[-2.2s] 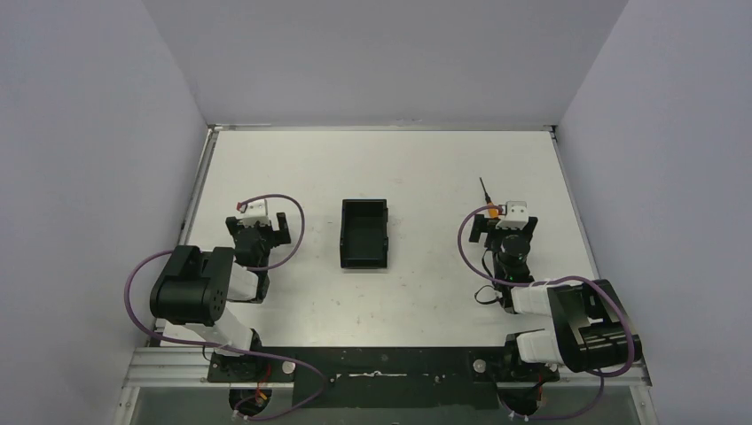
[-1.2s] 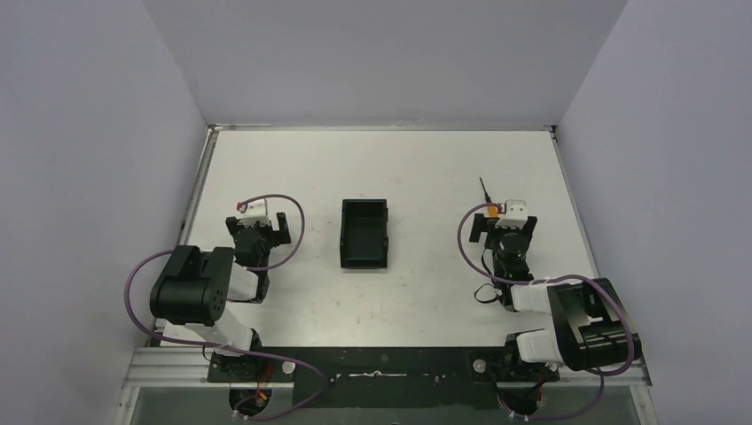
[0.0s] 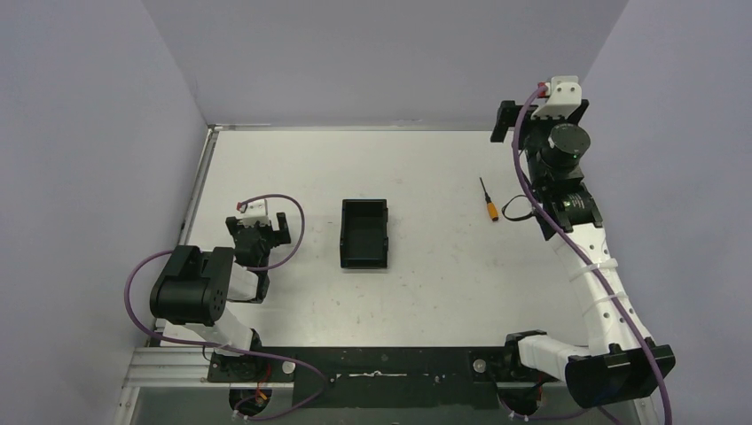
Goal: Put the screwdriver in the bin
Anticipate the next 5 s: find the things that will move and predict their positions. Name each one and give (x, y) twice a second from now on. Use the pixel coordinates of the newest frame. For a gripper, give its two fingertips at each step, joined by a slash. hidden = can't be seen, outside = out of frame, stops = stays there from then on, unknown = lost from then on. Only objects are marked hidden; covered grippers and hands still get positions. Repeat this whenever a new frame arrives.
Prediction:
orange-handled screwdriver: (489, 201) (489, 201) (489, 201) (489, 201) (489, 201) (489, 201) (488, 201) (491, 190) (504, 159) (504, 135) (455, 139)
right gripper: (497, 137)/(575, 133) (494, 129)/(569, 125) (488, 129)/(552, 127) (480, 155)/(534, 153) (471, 190)/(518, 190) (477, 202)/(506, 202) (484, 204)/(496, 203) (488, 194)/(498, 192) (500, 162)/(511, 161) (499, 140)/(510, 140) (451, 145)/(461, 145)

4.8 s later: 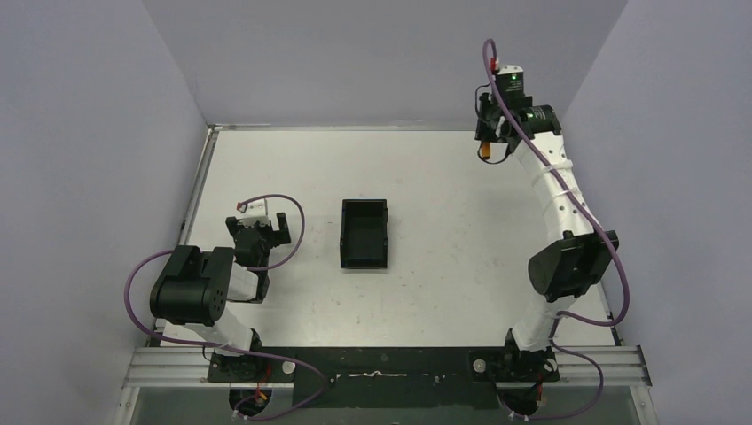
orange-handled screwdriver: (485, 135) (421, 144) (371, 164) (353, 189) (361, 221) (364, 228) (366, 236) (368, 242) stops
right gripper: (481, 140)/(491, 140) (417, 150)/(427, 150) (368, 171)/(378, 170) (351, 196)/(362, 193) (359, 226)/(369, 222) (361, 232)/(371, 228) (362, 238)/(372, 233) (354, 243)/(379, 232) (334, 230)/(386, 210) (323, 199)/(379, 179) (338, 171)/(395, 153)

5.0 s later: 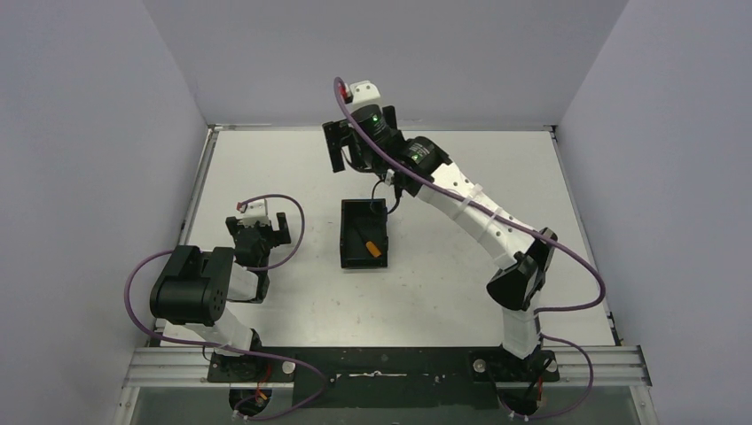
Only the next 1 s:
right gripper: (338, 171)/(395, 153) (439, 128)/(501, 127) (496, 137)/(559, 136)

